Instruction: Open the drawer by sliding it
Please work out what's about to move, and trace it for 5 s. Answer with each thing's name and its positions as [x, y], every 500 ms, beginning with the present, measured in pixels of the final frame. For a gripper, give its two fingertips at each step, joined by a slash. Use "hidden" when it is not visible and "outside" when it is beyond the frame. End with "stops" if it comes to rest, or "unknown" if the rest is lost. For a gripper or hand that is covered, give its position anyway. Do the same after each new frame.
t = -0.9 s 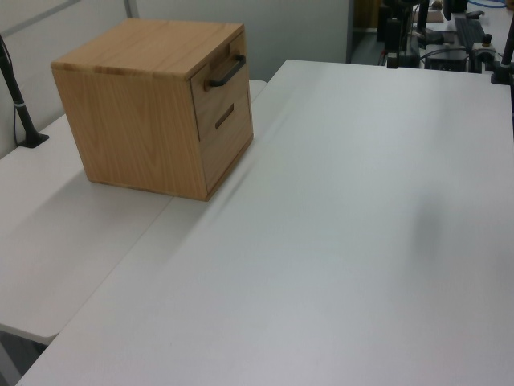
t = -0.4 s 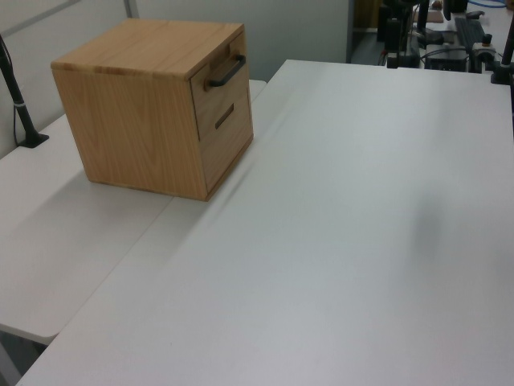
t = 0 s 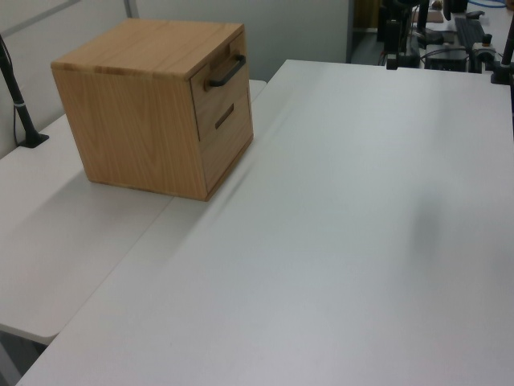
gripper: [400, 52]/[392, 69] [400, 52]/[391, 68] [404, 44]/[392, 60] [408, 48]/[377, 58] [378, 58]/[339, 55] [327, 74]/[294, 56] [274, 80]/[250, 52] [252, 85]/[234, 55] [239, 79]/[230, 63] [232, 76]/[229, 69] [232, 76]/[229, 70]

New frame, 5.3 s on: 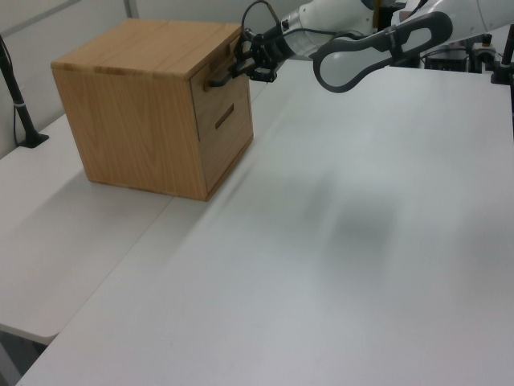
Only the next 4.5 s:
wooden drawer with black handle: [180, 80] [193, 82] [228, 86] [254, 89] [261, 89] stops
gripper: [233, 76]/[229, 70] [246, 77]/[242, 71] [284, 81]/[280, 75] [315, 85]/[309, 80] [341, 94]/[315, 76] [362, 62]/[332, 47] [384, 56]/[350, 52] [398, 58]/[369, 66] [412, 49]/[398, 65] [405, 45]/[398, 61]

